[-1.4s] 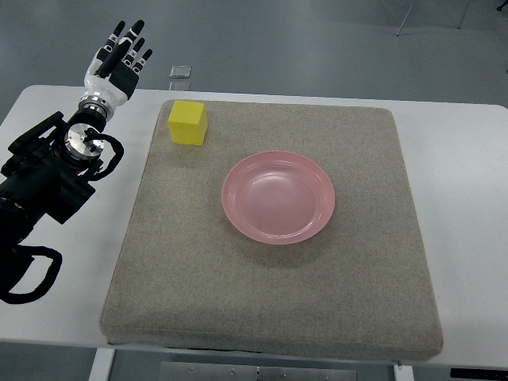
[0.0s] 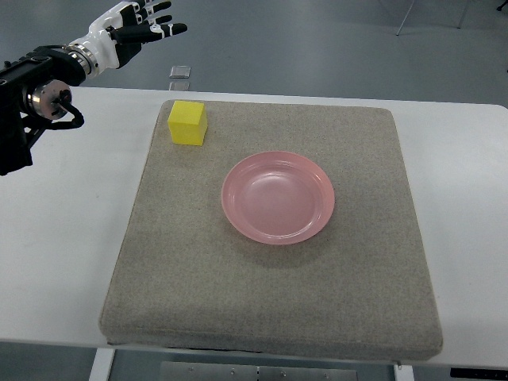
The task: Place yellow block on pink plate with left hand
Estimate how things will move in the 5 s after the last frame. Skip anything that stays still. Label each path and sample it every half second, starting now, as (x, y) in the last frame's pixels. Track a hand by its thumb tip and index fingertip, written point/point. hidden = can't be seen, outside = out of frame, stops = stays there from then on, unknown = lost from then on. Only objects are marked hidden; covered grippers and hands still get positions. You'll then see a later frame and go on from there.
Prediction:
yellow block: (187, 123) (187, 123) (187, 123) (187, 123) (187, 123) (187, 123) (186, 124) (184, 124) (176, 117) (193, 103) (243, 123)
white and black robot hand: (186, 28)/(165, 1) (175, 92)/(183, 42) (174, 132)/(200, 81) (185, 144)/(213, 96) (184, 146)/(213, 100) (181, 144)/(208, 101) (182, 137)/(204, 106) (183, 134)/(201, 107) (176, 126)/(192, 99) (193, 113)/(210, 85) (239, 134)/(264, 108)

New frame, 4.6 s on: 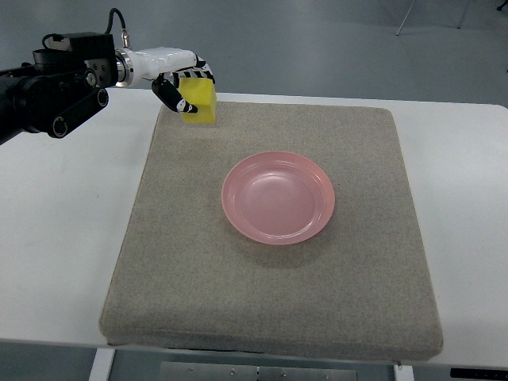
yellow block: (198, 101) (252, 130) (282, 164) (277, 185) stops
white and black robot hand: (197, 110)/(214, 83) (247, 141)/(274, 115) (273, 175)/(306, 153) (269, 195)/(301, 174) (263, 199)/(302, 171) (249, 193)/(303, 149) (205, 151)/(250, 100) (181, 112)/(205, 57) (174, 66)/(165, 17) (166, 36)/(142, 0) (156, 16)/(129, 0)

